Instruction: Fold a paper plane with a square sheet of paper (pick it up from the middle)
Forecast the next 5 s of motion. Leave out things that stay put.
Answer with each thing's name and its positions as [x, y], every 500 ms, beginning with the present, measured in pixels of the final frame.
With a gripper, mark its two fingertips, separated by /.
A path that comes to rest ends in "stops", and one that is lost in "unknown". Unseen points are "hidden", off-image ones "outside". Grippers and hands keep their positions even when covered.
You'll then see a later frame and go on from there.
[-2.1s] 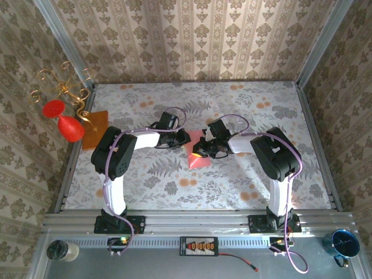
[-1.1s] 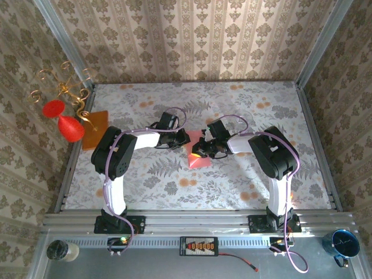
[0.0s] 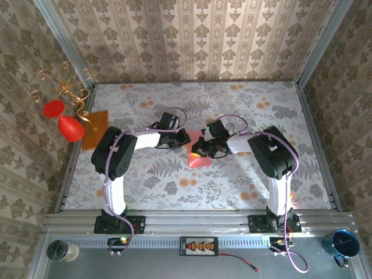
robot's left gripper: [188, 142]/[189, 142] [188, 142]/[189, 142] [188, 142]/[189, 142] [188, 142]/[189, 142] [188, 142]/[189, 142] [188, 142]/[189, 142] [177, 135]/[180, 133] [186, 143]/[186, 143] [190, 150]/[190, 150] stops

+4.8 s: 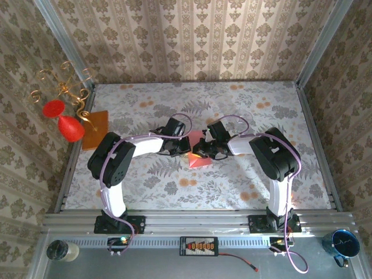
robot's left gripper: [189, 150]/[189, 150] [189, 150]/[189, 150] [189, 149]/[189, 149] [196, 152]/[196, 152] [197, 159]/[198, 159] [194, 160]/[195, 160] [193, 161]/[193, 161] stops
robot's right gripper: [193, 152]/[194, 152] [199, 152]/[199, 152] [200, 152]/[200, 152] [200, 152]/[200, 152] [200, 152]/[200, 152] [200, 152]/[200, 152] [200, 152]/[200, 152] [200, 152]/[200, 152] [201, 152]/[202, 153] [198, 155]/[198, 155] [198, 158]/[198, 158]

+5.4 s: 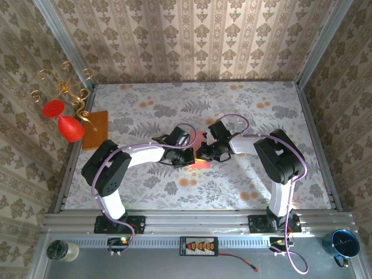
robot's left gripper: [193, 163]/[193, 163] [193, 164]/[193, 164] [193, 162]/[193, 162] [191, 164]/[191, 164] [183, 166]/[183, 166] [190, 161]/[190, 161] [190, 161]/[190, 161] [190, 161]/[190, 161] stops
robot's right gripper: [198, 158]/[198, 158] [198, 158]/[198, 158] [198, 158]/[198, 158] [198, 158]/[198, 158] [197, 158]/[198, 158] [197, 158]/[197, 158] [198, 157]/[198, 157] [207, 151]/[207, 151] [216, 143]/[216, 143] [204, 152]/[204, 152] [203, 152]/[203, 152]

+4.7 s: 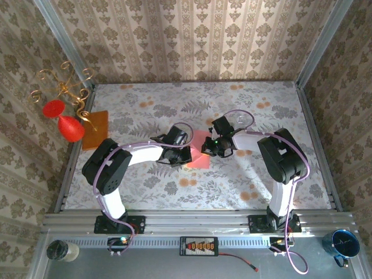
robot's left gripper: [190, 161]/[190, 161] [194, 156]/[194, 156] [199, 158]/[199, 158] [191, 164]/[191, 164] [190, 152]/[191, 152] [193, 148]/[195, 147] [191, 150]/[193, 149] [191, 150]/[192, 149] [191, 150]/[192, 149] [191, 150]/[193, 149] [189, 147]/[191, 145]
robot's right gripper: [203, 152]/[203, 152] [203, 152]/[203, 152] [203, 152]/[203, 152] [204, 152]/[204, 152] [202, 149]/[204, 149] [209, 149]/[213, 151] [208, 148]/[212, 151] [207, 149]/[210, 151] [205, 148]/[207, 150] [201, 151]/[203, 152] [201, 151]/[202, 151]

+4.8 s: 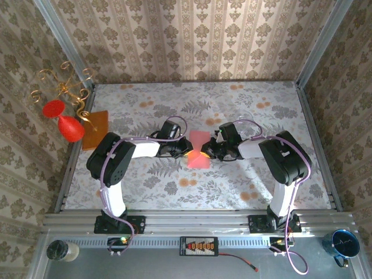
pink sheet of paper: [199, 149] [200, 144] [194, 131] [190, 124] [191, 124] [192, 123] [192, 123] [182, 125] [172, 128] [175, 135] [178, 143]
robot's left gripper: [191, 150]/[193, 149] [174, 140]/[181, 135] [178, 140]/[189, 133] [185, 136]/[193, 129] [186, 133]/[191, 129] [186, 131]/[188, 130] [185, 130]/[186, 129] [180, 130]/[181, 130] [164, 130]/[165, 130] [166, 134]/[166, 135] [184, 145]/[187, 146]
robot's right gripper: [201, 151]/[202, 152] [201, 143]/[201, 143] [196, 130]/[197, 130] [194, 125]/[194, 125] [196, 123]/[196, 123] [195, 124]/[196, 124] [196, 125]/[197, 126] [200, 123]/[204, 126] [212, 121]/[218, 126] [218, 124]/[225, 128] [230, 126]/[236, 132]

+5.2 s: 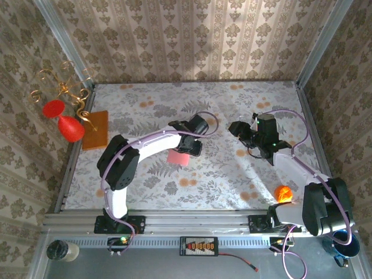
pink sheet of paper: [181, 146] [181, 146] [186, 148] [193, 150] [200, 152] stops
robot's left gripper: [188, 149]/[196, 151] [159, 145]/[176, 140] [143, 149]/[160, 140] [147, 151]/[163, 142] [159, 153]/[174, 145] [173, 159]/[189, 151] [182, 159]/[193, 153] [182, 163]/[188, 160] [184, 165]/[188, 162] [186, 165]/[190, 163] [189, 160]/[194, 158]
robot's right gripper: [231, 127]/[238, 133] [204, 135]/[212, 139] [185, 148]/[187, 149] [187, 154]/[190, 155] [206, 160]/[209, 160] [208, 151]/[211, 152] [209, 154]/[211, 155] [206, 152]/[208, 153] stops

